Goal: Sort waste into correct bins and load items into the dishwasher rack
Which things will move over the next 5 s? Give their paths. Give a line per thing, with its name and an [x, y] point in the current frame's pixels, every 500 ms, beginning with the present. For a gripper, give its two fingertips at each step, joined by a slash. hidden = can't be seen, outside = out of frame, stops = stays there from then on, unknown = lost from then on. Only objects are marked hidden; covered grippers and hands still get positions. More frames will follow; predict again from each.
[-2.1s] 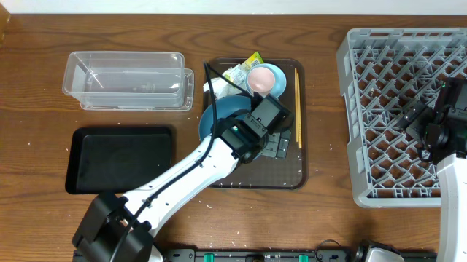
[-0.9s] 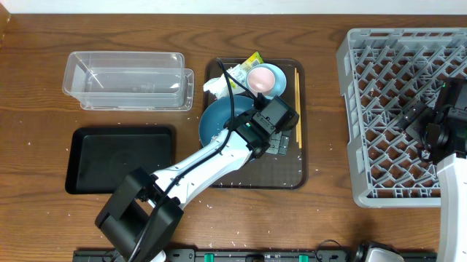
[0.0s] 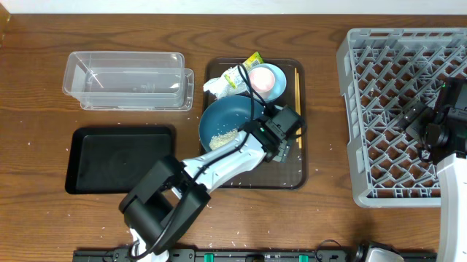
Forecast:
large dark blue plate: [233, 127] [233, 127] [232, 128] [230, 130] [221, 140] [214, 144] [206, 144] [184, 148] [166, 145] [150, 138] [139, 136]
pile of white rice: [234, 137] [234, 137] [234, 137] [233, 139] [225, 147] [218, 151] hidden [177, 167] [160, 160] [143, 157] [136, 159]
robot's left gripper: [258, 136]/[284, 146] [263, 138]/[280, 146] [269, 142]/[277, 145] [270, 145]/[271, 146] [263, 150]/[264, 150] [257, 152]/[258, 152] [250, 143]/[251, 143] [222, 127]/[223, 127] [190, 114]/[191, 114] [155, 104]/[155, 104] [127, 111]/[126, 110]

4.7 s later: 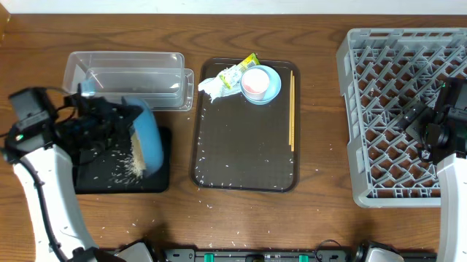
large dark blue plate: [144, 135] [136, 137] [132, 140] [136, 143] [163, 147] [190, 150] [213, 150] [229, 148] [225, 149] [228, 153] [227, 153]
robot's left gripper: [139, 107]/[140, 106] [121, 113]/[121, 113] [109, 116]/[109, 115] [110, 121]/[110, 120] [134, 124]/[134, 124] [192, 140]/[192, 140] [254, 150]/[255, 151] [272, 144]/[273, 144] [263, 153]/[267, 154] [252, 143]/[268, 146] [151, 131]/[180, 119]

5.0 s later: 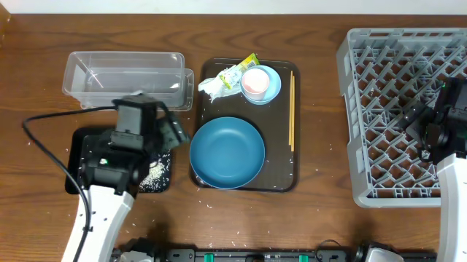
pink cup: [255, 83] [255, 83] [255, 83] [255, 83] [255, 83] [255, 83] [255, 83] [255, 83] [255, 83] [255, 83] [267, 73]
robot's left gripper: [151, 131]/[180, 119] [131, 148]/[158, 130] stops
robot's right gripper: [416, 120]/[452, 148] [417, 118]/[453, 146] [413, 106]/[446, 135] [335, 103]/[360, 123] [290, 104]/[321, 109] [264, 110]/[294, 107] [243, 77]/[274, 69] [234, 87]/[253, 80] [240, 89]/[251, 85] [246, 85]/[246, 85] [250, 69]/[250, 69]

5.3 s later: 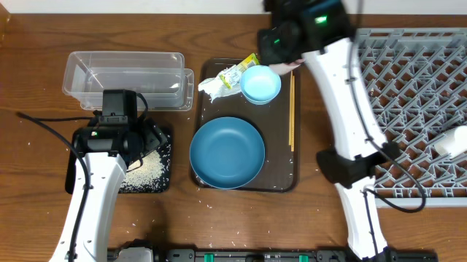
pink cup: [285, 58] [346, 38] [417, 63] [429, 88] [409, 107] [409, 123] [420, 139] stops
robot's right gripper: [276, 51]/[276, 51] [346, 28]/[346, 28] [440, 49]/[440, 49] [451, 79]/[451, 79] [414, 104]/[414, 104] [435, 121]/[435, 121] [453, 128]/[454, 131] [454, 122]/[459, 131] [431, 112]/[431, 112] [425, 126]/[425, 126] [426, 134]/[426, 134]

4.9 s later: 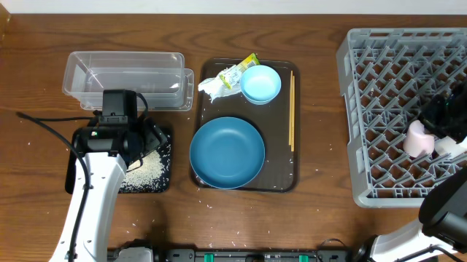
robot's right gripper: [428, 132]/[428, 132] [434, 147]/[434, 147] [420, 114]/[445, 137] [392, 98]/[419, 123] [383, 96]/[407, 122] [359, 97]/[388, 117] [308, 101]/[341, 109] [259, 119]/[294, 116] [204, 156]/[236, 142] [189, 170]/[219, 152] [188, 177]/[215, 159]

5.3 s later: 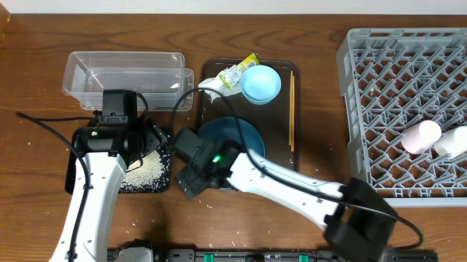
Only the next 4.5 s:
robot's right gripper: [185, 184]/[211, 165] [181, 187]/[207, 167] [179, 187]/[207, 166] [177, 188]/[205, 166] [175, 189]/[204, 166] [175, 189]/[204, 166] [176, 187]/[205, 165] [178, 188]/[206, 166] [185, 186]/[211, 165] [198, 182]/[213, 169]

